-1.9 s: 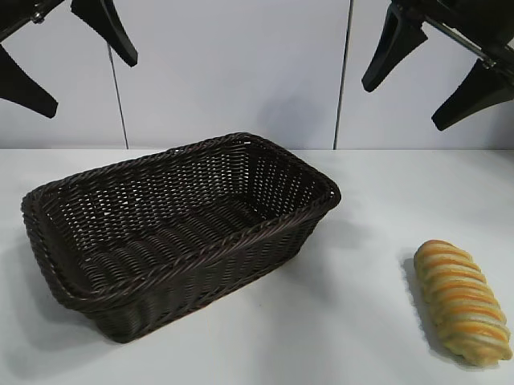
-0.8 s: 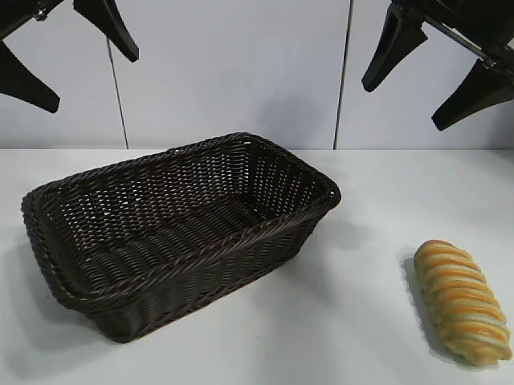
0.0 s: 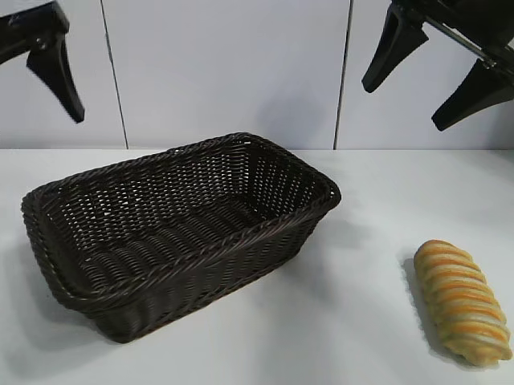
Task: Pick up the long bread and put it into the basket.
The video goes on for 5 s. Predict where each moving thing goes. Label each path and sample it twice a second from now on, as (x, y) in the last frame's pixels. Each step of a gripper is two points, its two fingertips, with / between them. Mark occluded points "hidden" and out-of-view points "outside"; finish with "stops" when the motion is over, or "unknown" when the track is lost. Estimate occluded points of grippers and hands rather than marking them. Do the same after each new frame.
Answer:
dark wicker basket: (181, 234) (181, 234) (181, 234) (191, 232) (222, 186) (232, 179) (233, 206) (234, 224) stops
left gripper: (0, 156)/(80, 120) (5, 226)/(91, 184) (10, 295)/(102, 249) (43, 275)/(87, 268) (74, 220)/(113, 208) (92, 205)/(129, 194) (101, 221)/(139, 211) (103, 213)/(154, 200) (87, 147)/(160, 130) (64, 85)/(140, 76) outside

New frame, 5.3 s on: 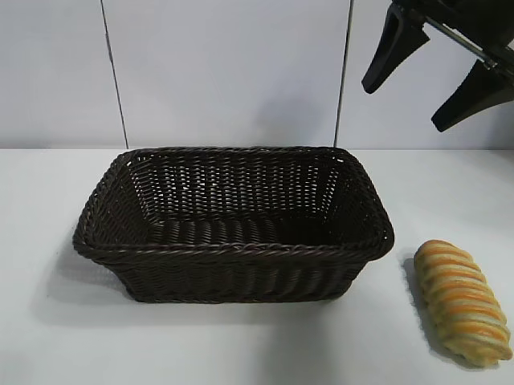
right gripper: (366, 90)/(437, 128) (367, 91)/(437, 128) (367, 91)/(436, 128) (375, 78)/(445, 113) (398, 38)/(471, 73) outside outside outside (478, 270)/(512, 298) (454, 275)/(512, 300) (445, 288)/(508, 304)

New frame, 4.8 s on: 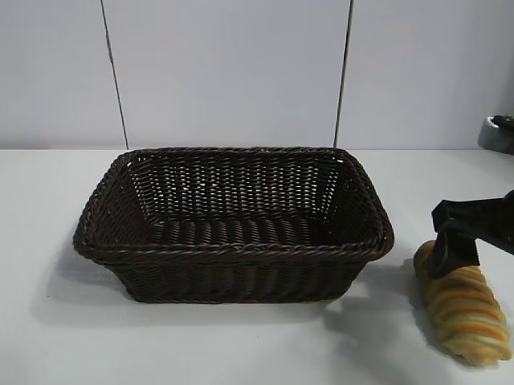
long striped bread: (462, 302) (464, 294) (454, 233) (405, 140) (267, 171) (237, 216) (233, 226) (232, 231) (231, 236) stops
right gripper: (435, 275)/(512, 298) (458, 291)/(502, 296) (458, 229)/(485, 222) (410, 139)/(432, 130) (304, 179)/(283, 169) (264, 228)/(248, 214) (288, 185)/(299, 171) (321, 129)/(362, 116) (354, 72)/(425, 61) outside outside

